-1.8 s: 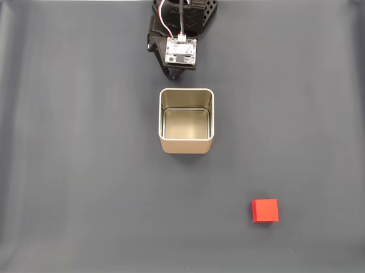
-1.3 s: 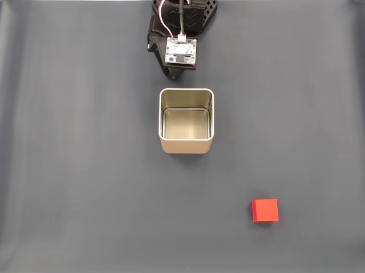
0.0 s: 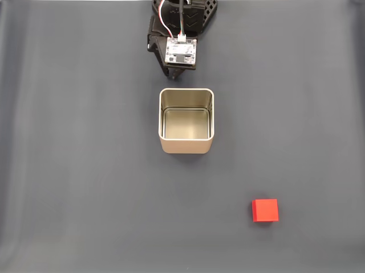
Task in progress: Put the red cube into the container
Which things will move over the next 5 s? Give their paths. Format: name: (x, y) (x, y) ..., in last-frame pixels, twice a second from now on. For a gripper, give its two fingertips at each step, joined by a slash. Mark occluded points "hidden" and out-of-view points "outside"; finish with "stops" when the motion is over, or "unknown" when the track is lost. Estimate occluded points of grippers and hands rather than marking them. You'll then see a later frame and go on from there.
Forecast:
black robot gripper: (168, 76)/(174, 78) (168, 76)/(174, 78) (189, 78)/(195, 80) (215, 82)/(222, 81) (241, 85)/(248, 83) (240, 124)/(257, 123) (242, 165)/(282, 162) (246, 189)/(306, 184) (249, 204)/(311, 199) (251, 209)/(311, 204) (252, 210)/(306, 207)

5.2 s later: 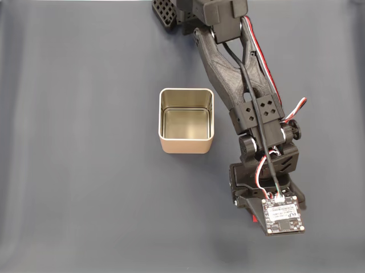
red cube: (265, 210) (266, 210) (258, 209) (232, 173) (206, 137) (189, 114) (188, 112) (186, 111) (191, 120) (194, 126) (194, 126)
black robot gripper: (252, 210)/(304, 209) (253, 210)/(279, 208) (245, 210)/(272, 208) (218, 175)/(247, 174) (191, 139)/(221, 141) (175, 117)/(205, 120) (174, 115)/(204, 117) (172, 113)/(201, 116) (171, 113)/(210, 116) (159, 108)/(194, 111) (139, 100)/(155, 103)

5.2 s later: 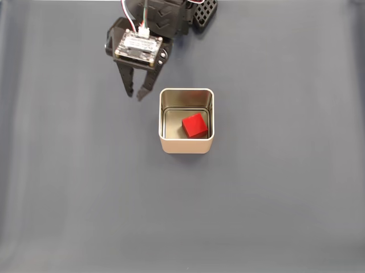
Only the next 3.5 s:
black robot gripper: (131, 96)/(139, 100) (155, 90)/(163, 93) (171, 86)/(178, 87) (175, 82)/(182, 84) (177, 79)/(184, 82) stops

